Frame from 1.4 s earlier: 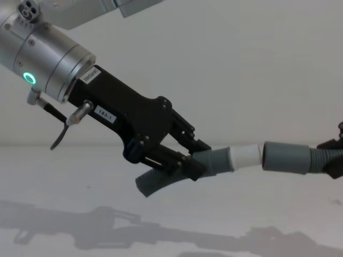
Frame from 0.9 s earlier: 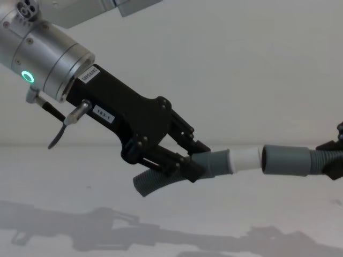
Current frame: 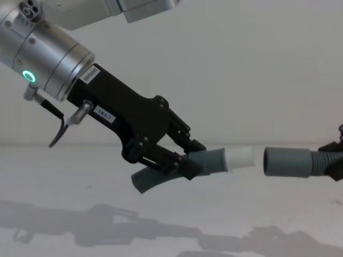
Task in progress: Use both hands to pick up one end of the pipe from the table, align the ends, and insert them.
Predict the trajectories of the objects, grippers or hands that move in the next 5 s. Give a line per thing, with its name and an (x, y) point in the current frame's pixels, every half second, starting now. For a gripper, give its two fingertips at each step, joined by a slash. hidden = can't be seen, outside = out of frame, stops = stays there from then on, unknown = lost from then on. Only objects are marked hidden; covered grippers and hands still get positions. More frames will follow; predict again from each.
gray hose with white connector: (193, 165) (197, 164) (198, 164) (199, 164) (201, 165) (207, 166) (210, 166) (209, 166) (207, 166) (211, 168) (214, 167)
gray hose with wide socket: (305, 163) (305, 159) (306, 160) (307, 162) (308, 164) (307, 161) (306, 158) (306, 158) (305, 158) (306, 158) (307, 156)
robot's left gripper: (202, 156)/(198, 172) (206, 156)/(202, 172) (206, 155)/(202, 171) (204, 155)/(200, 170) (209, 157)/(205, 172) (215, 158)/(212, 173) (219, 159)/(215, 174) (216, 159)/(212, 175) (214, 156)/(209, 172) (220, 159)/(214, 176) (224, 160)/(217, 176)
robot's right gripper: (325, 170)/(321, 159) (324, 167)/(321, 155) (325, 165)/(321, 154) (328, 170)/(324, 159) (328, 170)/(325, 159) (326, 169)/(323, 158) (323, 166)/(319, 155) (321, 165)/(318, 153) (323, 166)/(318, 154) (322, 165)/(318, 153) (325, 162)/(320, 150)

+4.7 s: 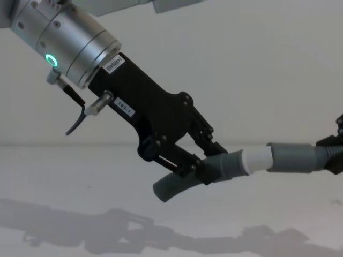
gray hose with white connector: (214, 169) (213, 166) (211, 158) (209, 157) (205, 156) (202, 157) (205, 158) (209, 160) (212, 159) stops
gray hose with wide socket: (307, 158) (307, 154) (307, 152) (308, 157) (310, 162) (312, 164) (310, 157) (309, 152) (308, 149) (307, 152) (305, 149)
robot's left gripper: (223, 161)/(216, 177) (222, 158)/(216, 174) (218, 150)/(213, 166) (223, 146)/(218, 162) (208, 147)/(203, 163) (208, 148)/(204, 164) (212, 150)/(207, 166) (215, 152)/(210, 168) (218, 152)/(214, 168) stops
robot's right gripper: (323, 164)/(319, 152) (327, 161)/(322, 149) (330, 158)/(326, 146) (331, 159)/(326, 146) (342, 172)/(338, 160) (339, 170)/(336, 158) (334, 164)/(331, 153) (331, 158)/(328, 147) (329, 156)/(326, 145) (328, 160)/(324, 149) (324, 158)/(320, 147)

